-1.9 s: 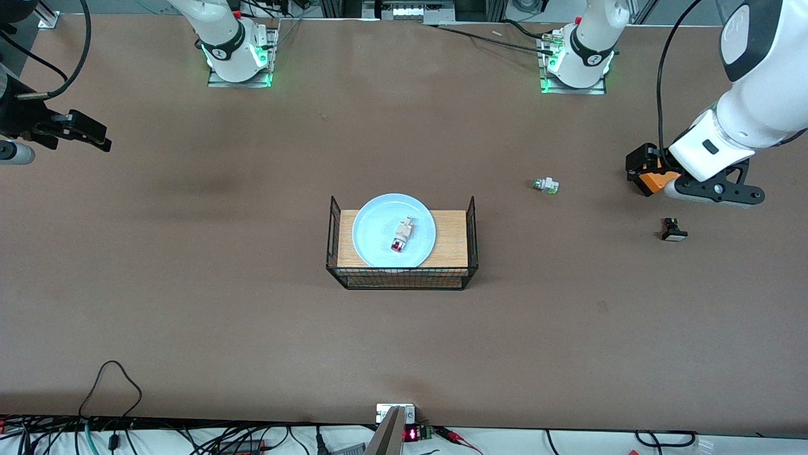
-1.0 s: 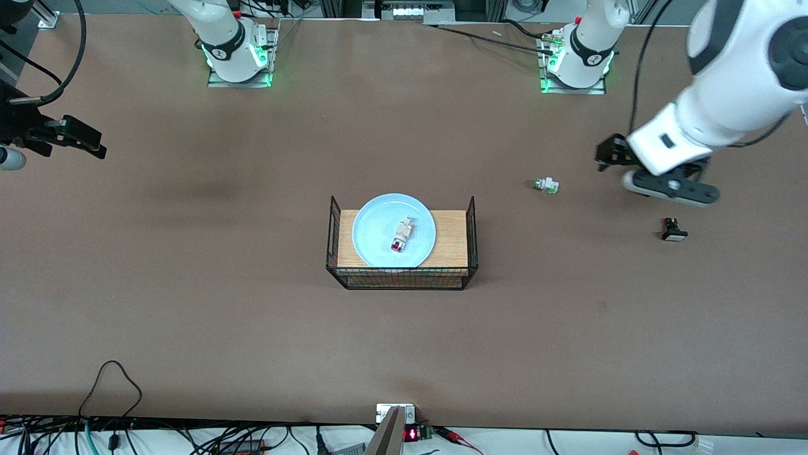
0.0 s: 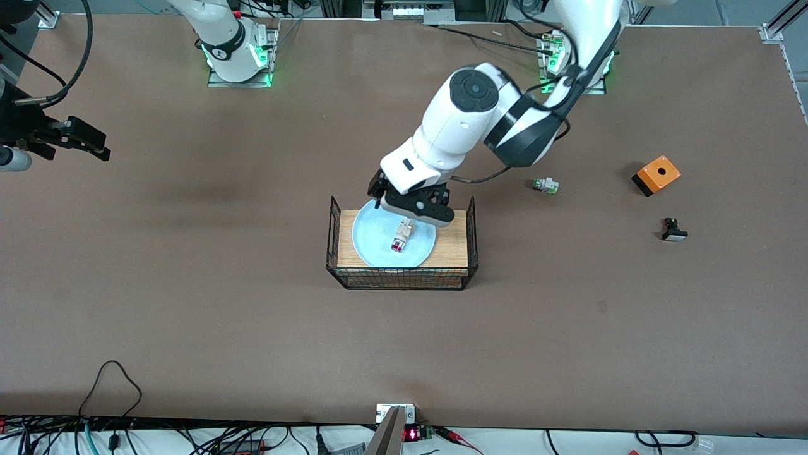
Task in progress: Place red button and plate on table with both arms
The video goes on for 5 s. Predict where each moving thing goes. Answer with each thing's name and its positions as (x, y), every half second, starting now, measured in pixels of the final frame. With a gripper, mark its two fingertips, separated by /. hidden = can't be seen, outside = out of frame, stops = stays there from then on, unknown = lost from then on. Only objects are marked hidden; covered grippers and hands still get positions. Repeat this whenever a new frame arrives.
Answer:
red push button with white body: (401, 235) (401, 235) (402, 234) (410, 222) (482, 189) (573, 199) (596, 221) (598, 227) stops
robot's left gripper: (377, 205)/(416, 217) (381, 227)/(418, 237) (390, 227)/(409, 232) (398, 218)/(412, 222) (461, 172)/(477, 174) (581, 209)/(596, 211) (590, 228)/(602, 231) (594, 231)/(615, 236) (594, 229)/(629, 238) (613, 211)/(657, 225) (636, 189)/(684, 199)
robot's right gripper: (55, 155)/(106, 157) (56, 155)/(106, 157) (58, 157)/(108, 158) (57, 157)/(107, 159) (69, 148)/(116, 154) (209, 137)/(247, 158) (306, 152)/(335, 180) (342, 176)/(366, 206) (353, 187)/(373, 217) (354, 193)/(373, 222) (358, 199)/(371, 219)

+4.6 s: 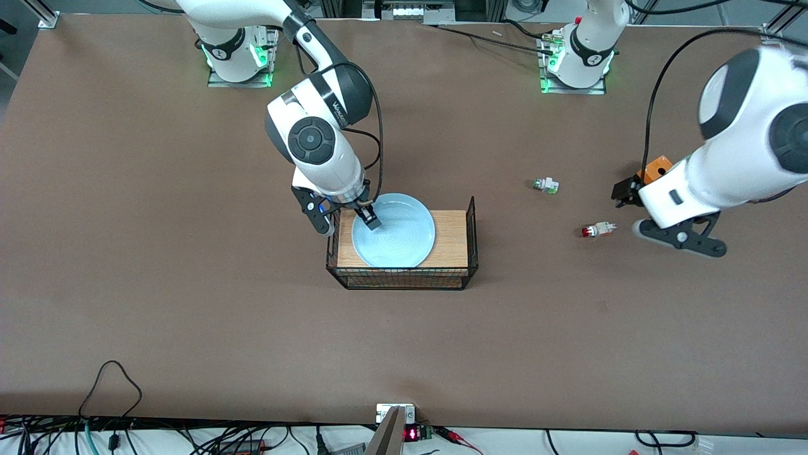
light blue plate: (394, 231) (396, 230) (398, 230) (401, 226) (397, 211) (361, 204) (278, 220) (195, 214) (199, 218) (205, 218) (209, 213)
robot's left gripper: (619, 203)/(665, 217) (637, 190)/(683, 198) (642, 181)/(688, 186) (641, 173)/(686, 178) (678, 155)/(726, 159) (647, 135)/(696, 144) (640, 155)/(688, 165) (656, 158)/(707, 168) (661, 160)/(713, 169) stops
robot's right gripper: (355, 194)/(373, 222) (360, 202)/(370, 217) (367, 208)/(368, 210) (380, 198)/(381, 199) (371, 181)/(372, 181) (339, 164)/(340, 165) (238, 193)/(239, 193) (151, 204)/(152, 204) (149, 215)/(150, 215) (171, 219)/(172, 219) (165, 214)/(175, 213)

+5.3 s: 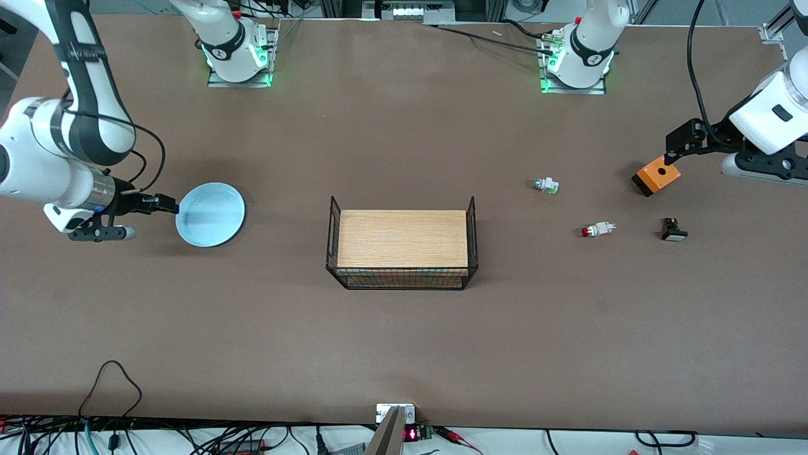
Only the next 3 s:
robot's right gripper: (150, 211)/(175, 210) (148, 204)/(186, 204) (81, 184)/(130, 184) (44, 176)/(94, 180) (48, 159)/(98, 163) (44, 151)/(94, 154) (47, 152)/(97, 153)

